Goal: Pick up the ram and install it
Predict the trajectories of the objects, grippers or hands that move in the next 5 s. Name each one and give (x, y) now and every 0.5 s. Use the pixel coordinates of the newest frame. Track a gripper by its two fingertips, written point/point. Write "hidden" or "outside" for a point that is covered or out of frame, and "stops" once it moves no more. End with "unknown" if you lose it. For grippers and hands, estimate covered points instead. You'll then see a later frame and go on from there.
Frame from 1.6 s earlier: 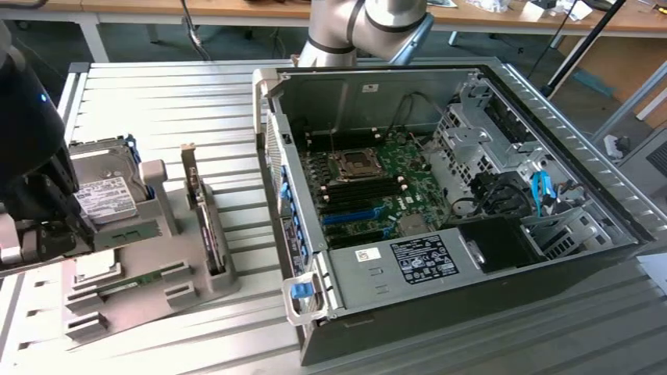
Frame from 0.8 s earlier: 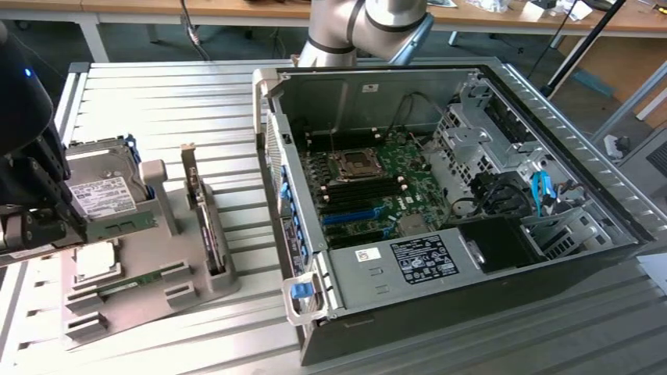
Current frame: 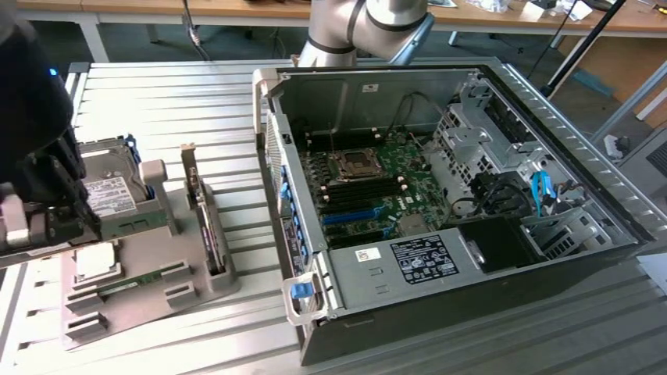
green RAM stick: (83, 239) (111, 234) (139, 230) (167, 226) (203, 221) (244, 216) (271, 213) (299, 209) (321, 207) (344, 205) (368, 201)
gripper: (87, 230)/(87, 234) (117, 226)/(117, 230) (145, 222)/(145, 226) (179, 218)/(179, 222) (219, 214)/(219, 217) (251, 210)/(252, 213) (274, 207)/(275, 210) (297, 204)/(298, 207) (321, 201)/(322, 204) (342, 198)/(344, 201) (365, 195)/(367, 198)

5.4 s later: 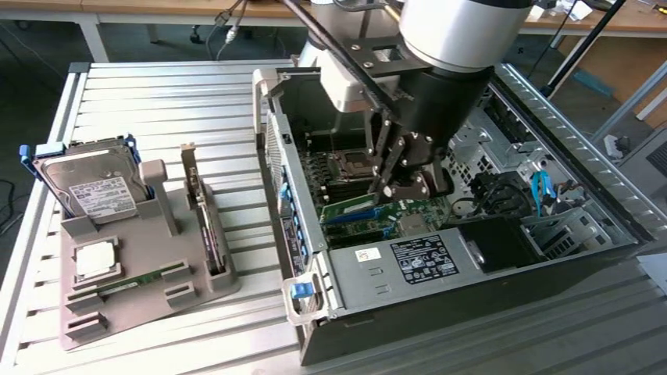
green RAM stick: (386, 199) (406, 196) (427, 194) (446, 191) (456, 187) (461, 182) (466, 177) (468, 171) (461, 161) (453, 151) (448, 145)
gripper: (385, 192)/(387, 195) (404, 190)/(406, 193) (422, 188)/(424, 190) (441, 185)/(443, 188) (458, 183)/(460, 186) (471, 181)/(473, 184) (471, 181)/(473, 183) (459, 163)/(461, 165) (449, 147)/(450, 149) (444, 140)/(445, 142) (444, 140)/(445, 142)

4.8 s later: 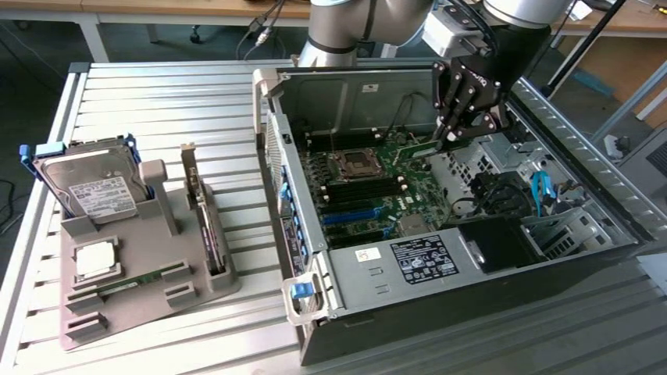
green RAM stick: (448, 145) (448, 145) (448, 146) (446, 148) (440, 153) (434, 158) (417, 162) (402, 165) (389, 166) (381, 168) (378, 171)
gripper: (444, 140)/(445, 142) (444, 140)/(445, 142) (444, 140)/(445, 142) (441, 144)/(443, 146) (438, 149)/(440, 152) (432, 155)/(433, 157) (421, 157)/(422, 159) (402, 162)/(402, 164) (389, 163)/(390, 165) (383, 163)/(384, 164) (380, 164)/(380, 166)

